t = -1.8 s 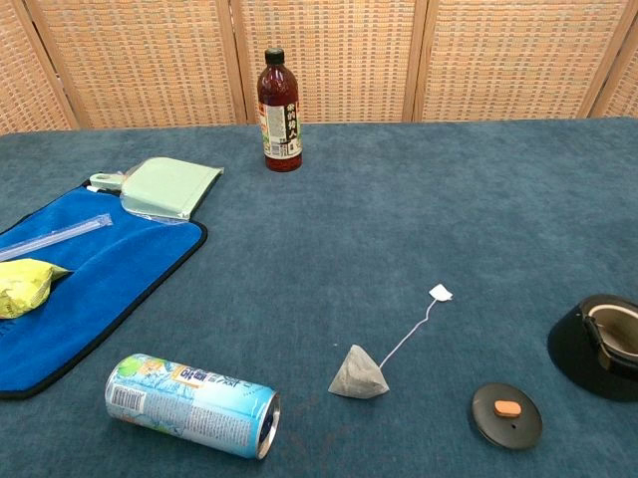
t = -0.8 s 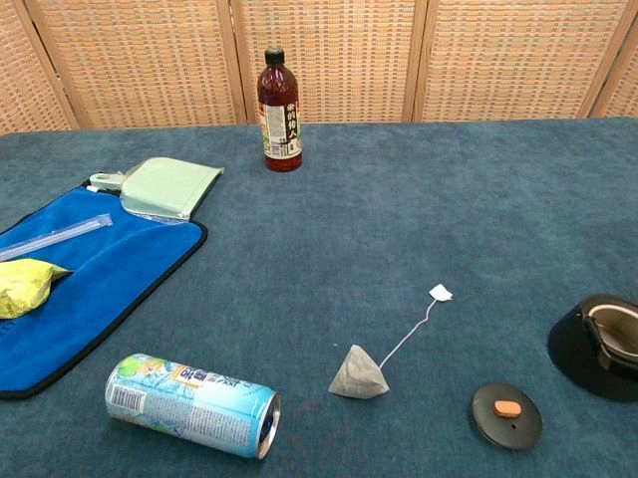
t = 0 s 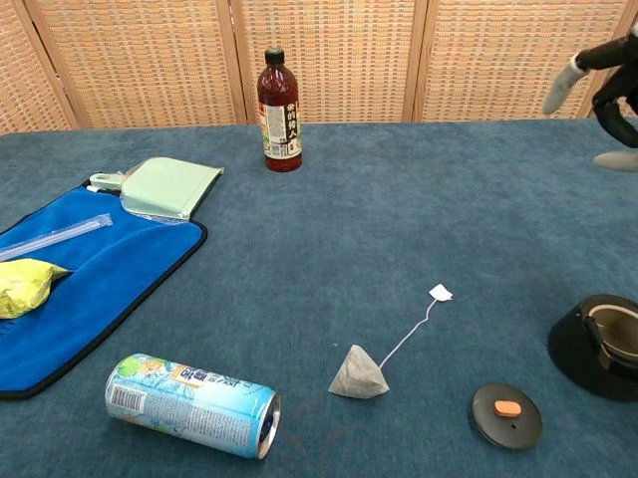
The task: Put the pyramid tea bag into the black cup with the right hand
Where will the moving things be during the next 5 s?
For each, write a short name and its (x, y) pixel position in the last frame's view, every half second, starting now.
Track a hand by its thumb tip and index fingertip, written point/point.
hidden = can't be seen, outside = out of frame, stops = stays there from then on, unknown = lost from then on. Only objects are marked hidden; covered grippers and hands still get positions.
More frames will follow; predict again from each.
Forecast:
right robot hand: (596, 160)/(547, 110) (538, 203)/(502, 171) (499, 240)/(473, 221) (481, 269)/(460, 252) (470, 283)/(450, 268) (462, 290)/(444, 276) (456, 301)/(440, 288) (454, 304)/(439, 292) (450, 303)/(438, 292) (448, 303)/(436, 292) (441, 300)/(432, 291)

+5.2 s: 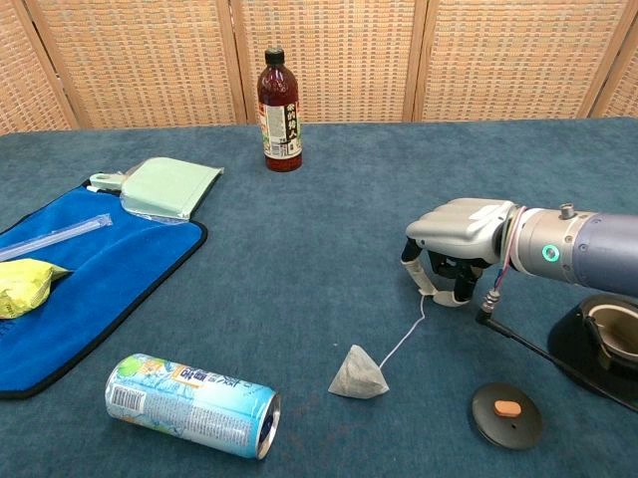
pyramid tea bag: (359, 375) (359, 375) (359, 375) (368, 363) (402, 336) (453, 310) (495, 287) (523, 293) (567, 261) (615, 274) (622, 288)
right robot hand: (436, 297)/(430, 291) (431, 291)/(427, 288) (431, 284)/(428, 282) (446, 250)/(443, 248) (489, 207)/(485, 205) (537, 179)/(531, 177) (556, 159)/(550, 158) (614, 134)/(607, 133) outside outside outside

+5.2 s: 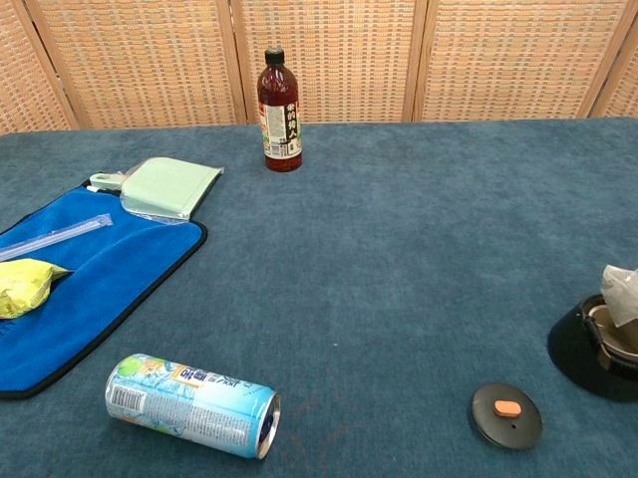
pyramid tea bag: (625, 294) (628, 311) (620, 324) stops
right robot hand: outside outside outside outside (636, 206)/(619, 194) (636, 182)/(603, 174) (636, 188)/(599, 167) (636, 197)/(600, 168) (636, 225)/(618, 219) (636, 261)/(628, 265) (636, 292)/(634, 303)

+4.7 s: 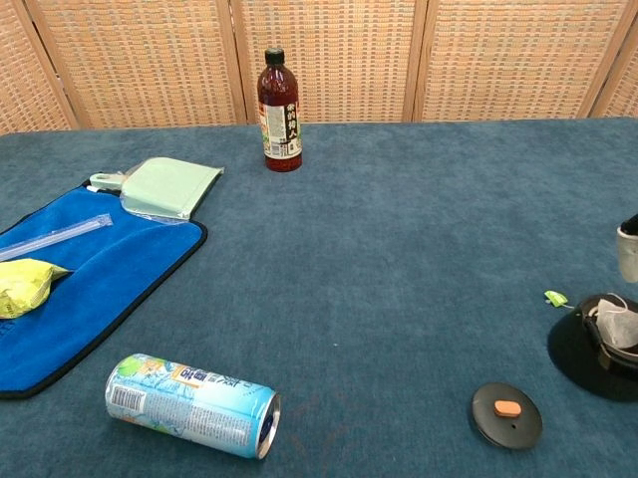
pyramid tea bag: (620, 324) (620, 325) (618, 328) (617, 329) (615, 333) stops
right robot hand: (636, 274)/(631, 280) (636, 304)/(636, 318) (636, 311)/(629, 327) (636, 312)/(621, 328) (636, 323)/(630, 338) (636, 297)/(628, 308) (636, 299)/(618, 313) (636, 315)/(626, 330) (636, 311)/(627, 326) (636, 306)/(623, 320) (636, 306)/(623, 320)

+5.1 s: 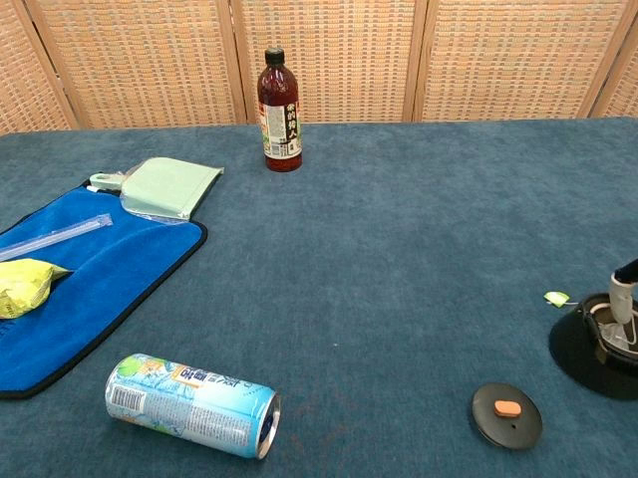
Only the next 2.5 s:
right robot hand: (636, 307)/(623, 321) (636, 284)/(636, 294) (636, 197)/(636, 193) outside outside outside

